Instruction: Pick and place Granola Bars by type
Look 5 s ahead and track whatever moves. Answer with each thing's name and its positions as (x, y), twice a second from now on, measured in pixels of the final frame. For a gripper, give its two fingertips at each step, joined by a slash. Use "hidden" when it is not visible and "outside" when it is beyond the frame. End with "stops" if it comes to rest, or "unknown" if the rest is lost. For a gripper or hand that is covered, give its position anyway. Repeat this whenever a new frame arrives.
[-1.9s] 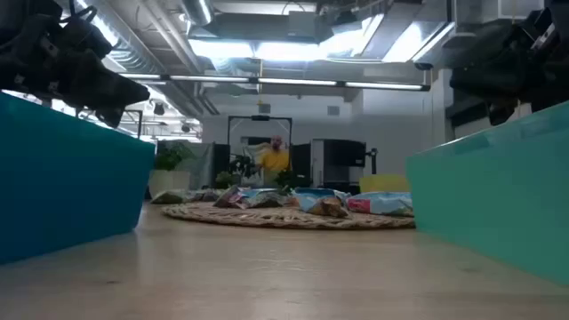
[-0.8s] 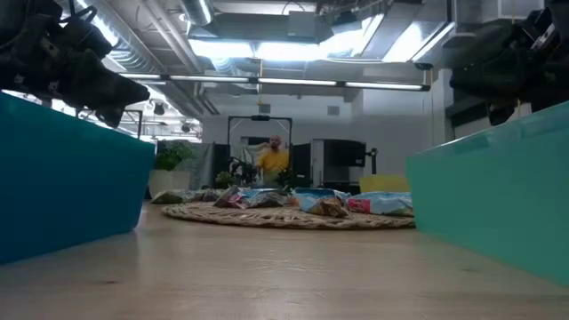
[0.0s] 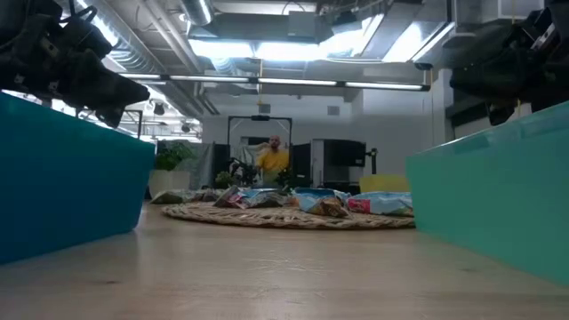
robot's left gripper: (148, 95)/(146, 93) (148, 95)/(146, 93) (148, 95)/(146, 93) (150, 96)/(148, 94) (163, 79)/(163, 76) (160, 53)/(160, 50) outside outside (215, 48)/(217, 46) (198, 115)/(203, 114) (172, 164)/(186, 161)
robot's right gripper: (451, 82)/(450, 85) (451, 82)/(450, 85) (451, 82)/(450, 85) (451, 81)/(450, 84) (448, 63)/(447, 67) (451, 22)/(451, 25) outside outside outside outside (430, 8)/(430, 10)

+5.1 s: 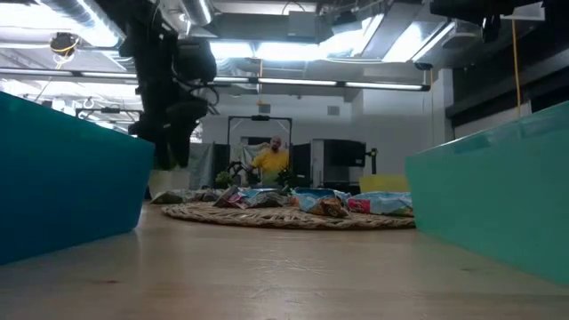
green granola bar: (181, 196) (181, 196) (180, 196) (177, 194) (180, 180) (228, 96) (256, 12) hidden hidden hidden hidden
robot's left gripper: (167, 170)/(183, 167) (161, 183)/(178, 183) (155, 204)/(172, 205) (163, 204)/(171, 205) (176, 184)/(180, 184) (233, 103)/(236, 100) (268, 13)/(270, 8) outside outside stops
robot's right gripper: (430, 8)/(430, 10) (430, 8)/(430, 10) (430, 8)/(430, 10) (430, 8)/(430, 10) (430, 8)/(430, 11) (430, 7)/(430, 10) outside outside outside outside outside

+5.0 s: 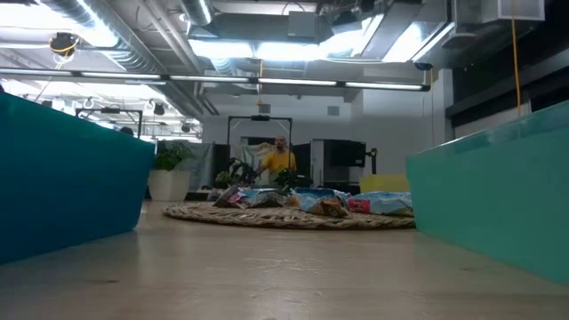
green granola bar: hidden hidden (380, 50) (400, 75) (421, 111) (413, 140) (406, 164) hidden hidden hidden hidden
robot's left gripper: outside outside (295, 5)/outside (294, 9)/outside (293, 10)/outside (292, 11)/outside (292, 11)/outside (292, 11)/outside (270, 40)/(277, 33) (241, 91)/(250, 90) (227, 121)/(235, 121)
robot's right gripper: outside outside (363, 18)/(364, 20) (400, 67)/(402, 67) (413, 105)/(414, 106) (405, 144)/(406, 145) (405, 168)/(406, 169) (405, 172)/(408, 174) (405, 145)/(410, 148) (394, 56)/(396, 63) (402, 2)/(399, 13)

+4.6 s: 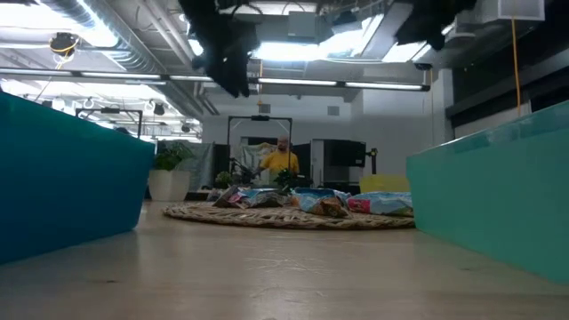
blue granola bar: (229, 195) (229, 195) (229, 195) (229, 195) (229, 195) (229, 195) (229, 195) (229, 195) (227, 193) (223, 175) (194, 184)
robot's left gripper: (236, 98)/(245, 97) (225, 127)/(233, 127) (228, 162)/(237, 161) (215, 179)/(226, 178) (211, 186)/(223, 187) (207, 188)/(218, 188) (207, 190)/(218, 191) (213, 190)/(216, 190) (209, 188)/(209, 188) (217, 158)/(217, 158) (219, 128)/(219, 128)
robot's right gripper: (395, 35)/(395, 43) outside/(397, 12) outside stops

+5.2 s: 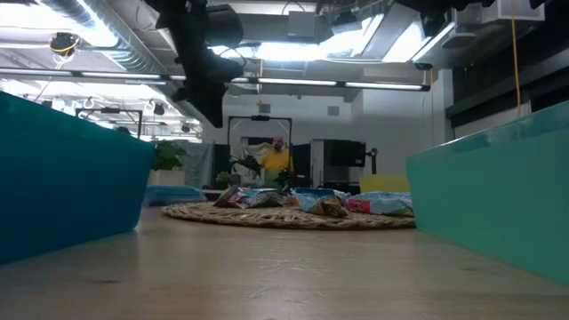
blue granola bar: (174, 196) (174, 196) (174, 196) (174, 196) (191, 162) (212, 120) (227, 68) hidden hidden hidden (80, 19)
robot's left gripper: (219, 127)/(219, 127) (187, 157)/(191, 156) (159, 181)/(169, 180) (158, 193)/(167, 194) (158, 197)/(162, 197) (197, 164)/(199, 163) (223, 71)/(226, 68) outside outside outside outside
robot's right gripper: outside outside/(395, 0) outside/(395, 1) outside/(395, 1) outside/(395, 1) outside/(395, 1) outside/(395, 1) outside/(395, 1) outside/(395, 1) outside/(393, 4) (390, 4)/(385, 16)

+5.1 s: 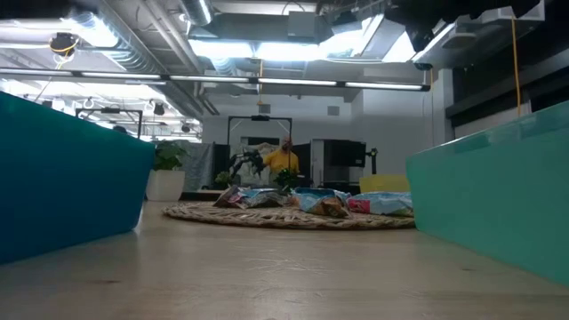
robot's left gripper: outside outside outside outside (33, 46)/(7, 6) (67, 8)/outside (79, 2)/outside (99, 48)/(102, 30) (117, 86)/(129, 77) (122, 115)/(133, 111) (92, 171)/(112, 169)
robot's right gripper: (392, 2)/(385, 14) outside/(388, 1) outside/(388, 1) outside stops

